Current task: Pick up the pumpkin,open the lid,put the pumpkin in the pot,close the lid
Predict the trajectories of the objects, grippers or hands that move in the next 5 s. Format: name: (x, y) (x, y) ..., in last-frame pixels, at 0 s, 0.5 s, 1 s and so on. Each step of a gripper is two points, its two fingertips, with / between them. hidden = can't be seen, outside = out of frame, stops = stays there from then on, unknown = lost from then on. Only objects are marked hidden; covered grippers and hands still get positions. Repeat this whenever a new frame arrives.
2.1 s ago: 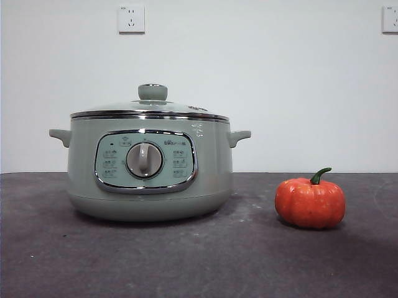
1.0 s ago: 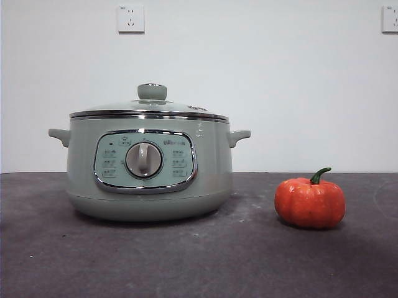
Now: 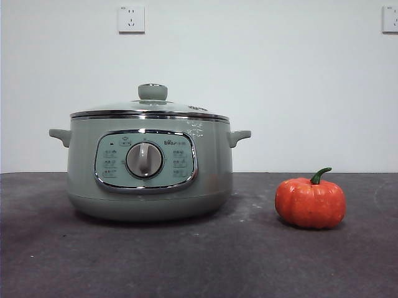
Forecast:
orange pumpkin: (310, 202) (310, 202) (310, 202) (310, 202) (310, 202) (315, 145) (338, 38) (350, 18) (350, 18) (350, 18) (313, 24)
left gripper: outside outside outside outside outside outside (83, 30)/(113, 18) (140, 83)/(177, 70) (141, 100)/(173, 92) (141, 97)/(166, 93) outside
right gripper: outside outside outside (288, 147)/(341, 156) (279, 202)/(337, 197) (289, 147)/(342, 146) (309, 33)/(367, 45) (320, 7)/(381, 25) (320, 7)/(381, 25) (320, 7)/(381, 25) (285, 14)/(341, 32)

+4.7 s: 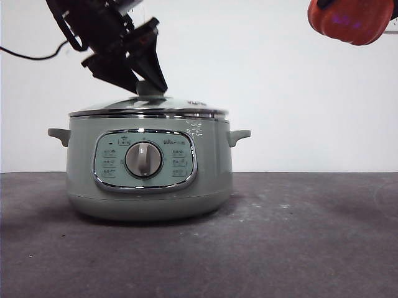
orange pumpkin: (350, 18) (280, 30) (195, 78) hidden hidden hidden hidden hidden hidden hidden hidden
glass pot lid with knob: (149, 103) hidden hidden hidden hidden hidden (126, 50) (139, 78) (145, 99) (148, 103) (148, 104)
left gripper: (141, 96)/(165, 91) outside outside outside outside outside (117, 32)/(146, 27) (132, 64)/(157, 58) (138, 91)/(163, 85) (142, 95)/(167, 91) (142, 96)/(167, 92)
right gripper: (320, 7)/(381, 25) (254, 21)/(306, 39) (172, 76)/(218, 84) (135, 144)/(177, 146) (126, 160)/(179, 166) outside outside outside outside outside outside

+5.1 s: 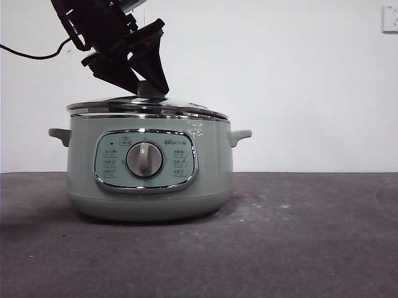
left gripper: (142, 96)/(167, 92) (140, 96)/(170, 91) (137, 94)/(173, 85) (126, 59)/(164, 45) outside outside outside outside outside outside outside

